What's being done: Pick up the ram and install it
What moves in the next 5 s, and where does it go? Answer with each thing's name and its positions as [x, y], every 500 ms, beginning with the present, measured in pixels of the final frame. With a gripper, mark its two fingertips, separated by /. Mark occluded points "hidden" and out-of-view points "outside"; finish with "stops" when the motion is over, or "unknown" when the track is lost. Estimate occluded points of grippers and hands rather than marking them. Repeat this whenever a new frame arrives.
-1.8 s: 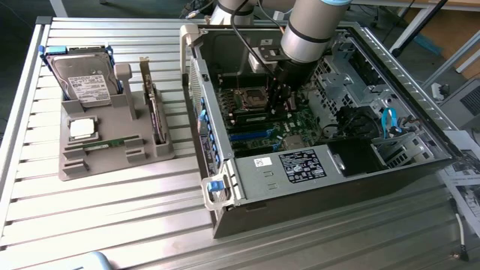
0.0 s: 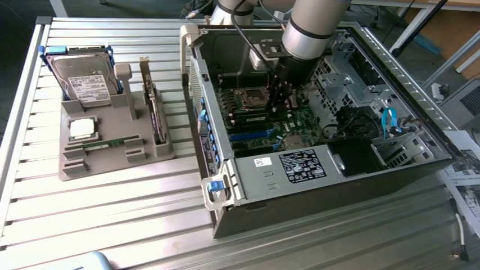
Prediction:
gripper: [270, 110]/[273, 115] [271, 109]/[273, 114] [271, 107]/[274, 113] [272, 106]/[274, 111] [273, 104]/[275, 109] [274, 101]/[276, 107] [275, 99]/[277, 104] [276, 97]/[278, 102] [277, 95]/[279, 100] [277, 93]/[280, 98] [278, 91]/[281, 96]

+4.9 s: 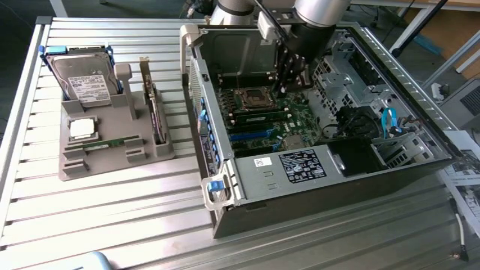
gripper: [278, 91]/[281, 97] [279, 88]/[282, 94] [280, 87]/[283, 92] [281, 85]/[283, 90] stops

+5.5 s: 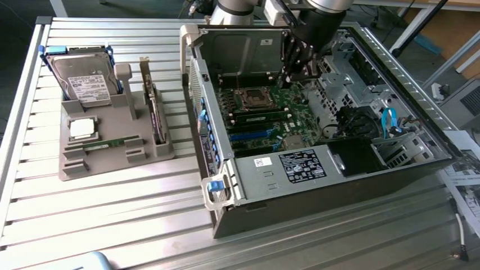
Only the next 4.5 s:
gripper: [285, 86]/[285, 86] [288, 86]/[288, 86] [292, 86]/[292, 86] [296, 85]/[296, 86] [299, 85]/[299, 85] stops

